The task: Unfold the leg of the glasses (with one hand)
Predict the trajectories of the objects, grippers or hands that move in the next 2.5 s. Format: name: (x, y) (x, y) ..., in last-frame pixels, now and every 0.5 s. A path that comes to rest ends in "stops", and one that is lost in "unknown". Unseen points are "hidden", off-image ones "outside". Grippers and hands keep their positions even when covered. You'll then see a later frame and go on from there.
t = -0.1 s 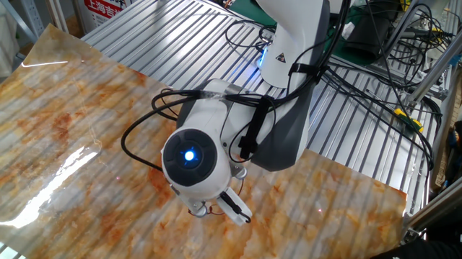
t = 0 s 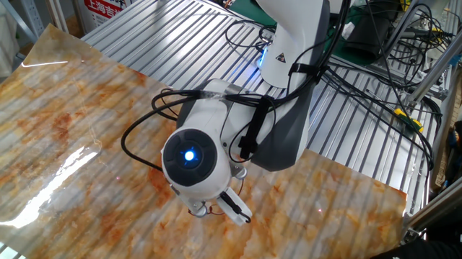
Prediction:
thin-framed glasses: (215, 194) (210, 196) (206, 199) (201, 201) (197, 203) (192, 205)

